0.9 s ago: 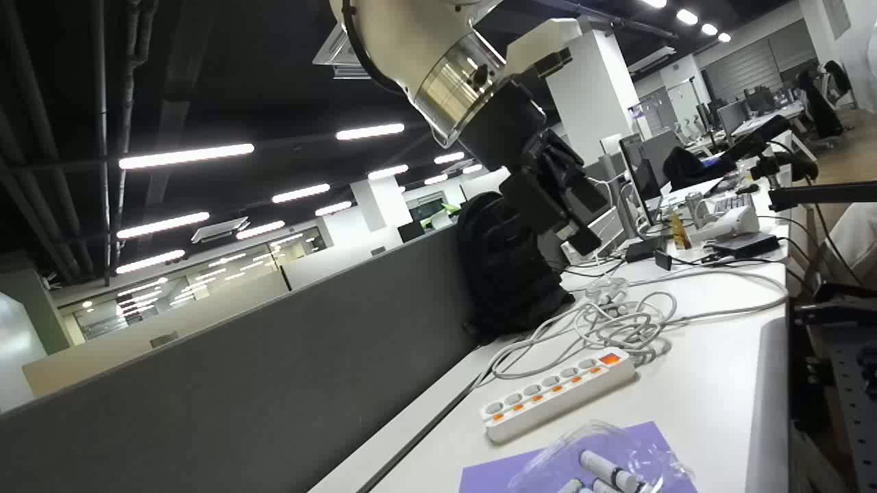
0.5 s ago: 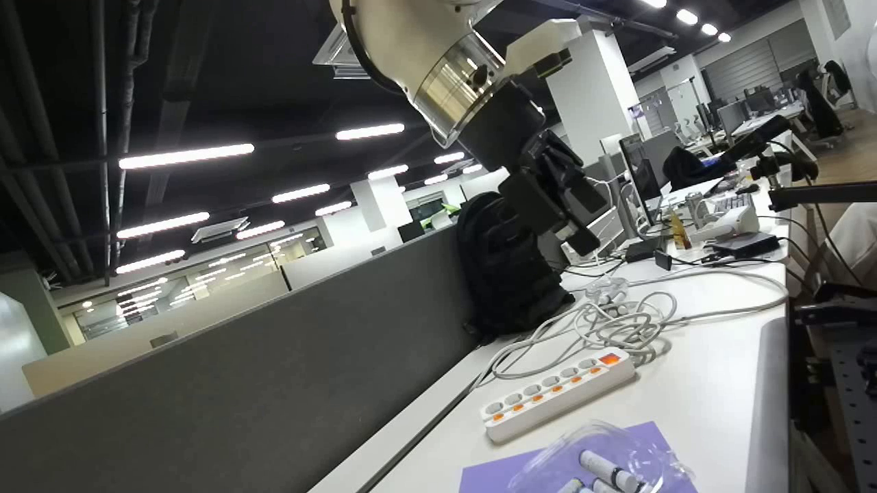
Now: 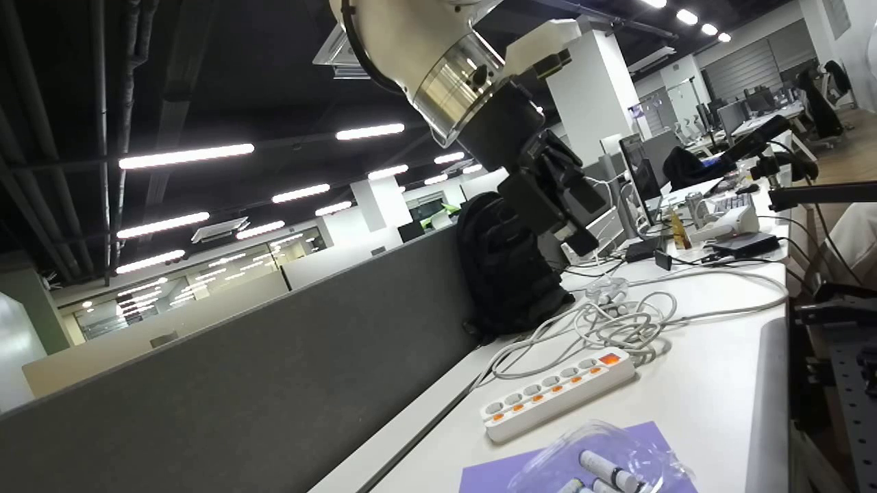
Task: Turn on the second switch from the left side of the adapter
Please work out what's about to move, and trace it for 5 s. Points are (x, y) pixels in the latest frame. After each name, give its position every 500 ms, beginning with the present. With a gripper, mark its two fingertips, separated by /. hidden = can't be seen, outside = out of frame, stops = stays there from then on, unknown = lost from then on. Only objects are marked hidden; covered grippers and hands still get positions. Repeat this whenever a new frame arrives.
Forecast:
gripper: (594, 210)/(586, 248) (546, 216)/(523, 257) (523, 238)/(488, 269) (519, 255)/(486, 280) (519, 259)/(486, 283) (515, 285)/(487, 304) (502, 322)/(492, 329) (507, 363)/(507, 363) (512, 372)/(512, 373) (503, 378)/(503, 378) (511, 392)/(510, 393)

